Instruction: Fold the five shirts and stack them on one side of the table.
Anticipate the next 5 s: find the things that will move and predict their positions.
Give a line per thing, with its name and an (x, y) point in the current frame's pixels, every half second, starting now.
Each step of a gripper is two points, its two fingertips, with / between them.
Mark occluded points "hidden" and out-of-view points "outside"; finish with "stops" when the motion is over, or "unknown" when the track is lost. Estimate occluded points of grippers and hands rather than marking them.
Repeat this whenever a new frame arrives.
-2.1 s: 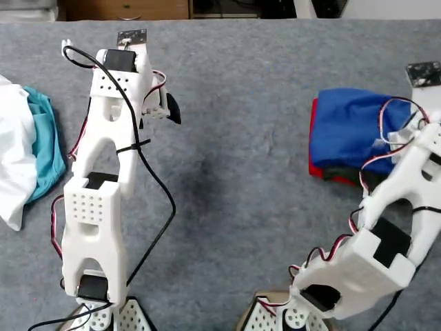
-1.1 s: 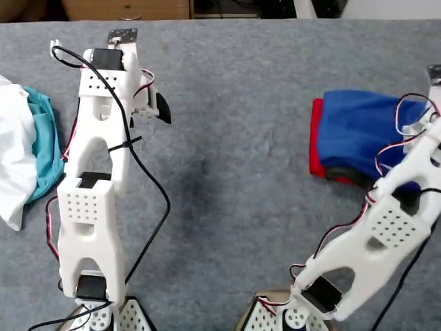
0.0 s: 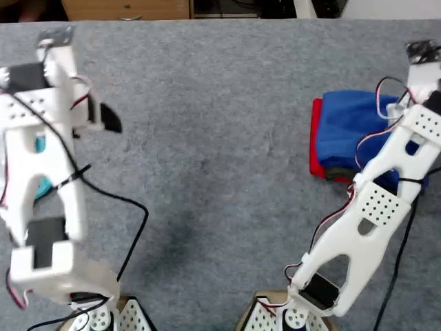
white printed shirt: (10, 150) (10, 150) (10, 150) (10, 150) (6, 134) (33, 150) (60, 166) (114, 197) (147, 207) (152, 208) (152, 208)
left gripper: (76, 137)/(121, 132) (34, 174)/(76, 160) (0, 178)/(21, 154) (0, 183)/(8, 166) outside outside (143, 172)/(150, 168) (203, 223)/(209, 216) (153, 166)/(187, 170) (58, 139)/(90, 122) (41, 146)/(63, 126)
right gripper: (394, 124)/(416, 132) (400, 100)/(424, 109) (386, 66)/(415, 74) (376, 69)/(404, 77) (367, 74)/(396, 83) (367, 74)/(396, 83) (367, 74)/(396, 83) (367, 74)/(396, 83) (358, 73)/(387, 81) (339, 72)/(368, 77) (263, 128)/(289, 119)

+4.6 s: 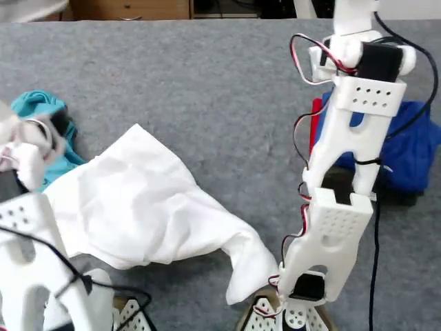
white printed shirt: (152, 208) (152, 208) (149, 208) (147, 208) (159, 202) (180, 191) (202, 181) (211, 175) (212, 174) (214, 173) (216, 174)
teal shirt: (37, 146) (37, 146) (24, 150) (12, 161) (11, 168) (13, 171) (14, 173) stops
left gripper: (39, 137)/(68, 113) (42, 148)/(62, 130) outside outside outside outside (24, 164)/(54, 148) (36, 182)/(66, 167) (55, 212)/(85, 200) (54, 234)/(81, 222) (31, 244)/(50, 228)
right gripper: (335, 72)/(364, 76) (245, 143)/(270, 130) (182, 184)/(206, 164) (166, 197)/(185, 192) (181, 185)/(194, 189) (203, 160)/(213, 161) (224, 135)/(231, 134) (234, 122)/(242, 118) (237, 115)/(248, 110) (213, 130)/(229, 119) (160, 171)/(180, 155)

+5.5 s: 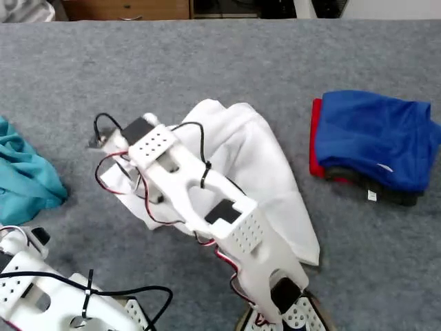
white printed shirt: (216, 174) (209, 172) (206, 171) (206, 171) (205, 171) (205, 171) (205, 171) (203, 170) (193, 169) (181, 168) (180, 168)
left gripper: (32, 251)/(50, 237) (35, 251)/(55, 237) (36, 249)/(58, 235) (36, 244)/(61, 233) (67, 231)/(96, 227) (118, 212)/(154, 219) (134, 207)/(150, 208) (110, 172)/(116, 172) (95, 154)/(101, 153) (81, 144)/(87, 141) (80, 143)/(86, 140)
right gripper: (146, 197)/(161, 199) (120, 174)/(131, 170) (153, 139)/(168, 131) (225, 96)/(251, 86) (272, 111)/(302, 97) (303, 164)/(332, 145) (314, 200)/(338, 182) (305, 215)/(327, 200) (293, 223)/(302, 200) (283, 228)/(281, 200) (247, 262)/(236, 239)

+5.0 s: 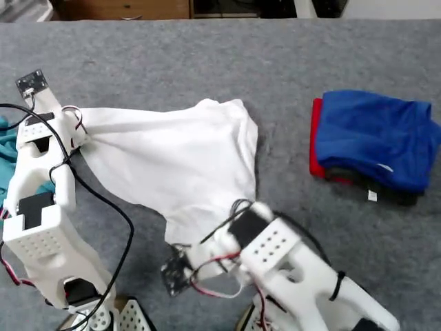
white printed shirt: (180, 168) (180, 168) (180, 168) (179, 164) (176, 157) (174, 149) (172, 134) (171, 137) stops
left gripper: (80, 143)/(86, 140) (80, 143)/(86, 140) (80, 143)/(86, 140) (80, 139)/(86, 135) (80, 127)/(87, 124) (81, 116)/(87, 112) (70, 131)/(94, 127) (86, 151)/(116, 153) (95, 186)/(125, 192) (110, 179)/(130, 179) (110, 178)/(129, 178)
right gripper: (247, 262)/(236, 239) (238, 268)/(227, 247) (232, 266)/(225, 254) (228, 252)/(226, 246) (231, 220)/(232, 214) (233, 188)/(238, 183) (254, 100)/(260, 97) (235, 76)/(241, 73) (229, 81)/(236, 78) (229, 83)/(235, 80) (223, 84)/(229, 81)

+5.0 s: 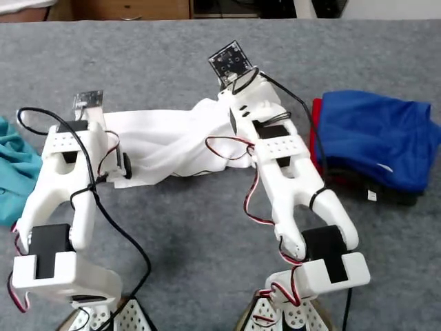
white printed shirt: (171, 139) (176, 137) (176, 128) (176, 128) (176, 128) (176, 128) (176, 128) (176, 128) (176, 128) (175, 128) (175, 117)
left gripper: (110, 178)/(129, 178) (118, 154)/(136, 153) (118, 124)/(136, 121) (112, 125)/(136, 121) (111, 138)/(135, 132) (111, 150)/(135, 143) (110, 159)/(133, 151) (110, 155)/(127, 149) (109, 151)/(120, 146) (107, 144)/(113, 142) (86, 119)/(92, 117)
right gripper: (223, 84)/(229, 81) (221, 85)/(227, 82) (221, 86)/(227, 83) (220, 89)/(226, 87) (218, 91)/(224, 88) (216, 92)/(222, 90) (214, 94)/(220, 91) (214, 94)/(220, 91) (214, 94)/(220, 91) (214, 94)/(220, 91) (234, 74)/(241, 71)

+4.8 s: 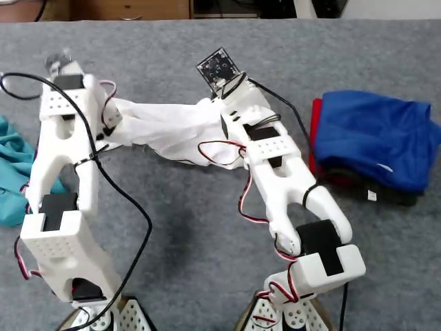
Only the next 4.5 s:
white printed shirt: (174, 127) (177, 103) (179, 101) (202, 150) (204, 176) (182, 170) (160, 164) (156, 163) stops
left gripper: (102, 135)/(108, 133) (62, 96)/(67, 93) (18, 77)/(22, 73) outside outside outside (69, 116)/(76, 112) (64, 128)/(75, 123) (53, 143)/(70, 135) (48, 149)/(65, 140)
right gripper: (214, 94)/(220, 91) (263, 45)/(271, 41) (332, 10)/(345, 9) outside outside outside (241, 79)/(267, 62) (218, 119)/(239, 103) (206, 135)/(224, 121) (210, 141)/(225, 130)

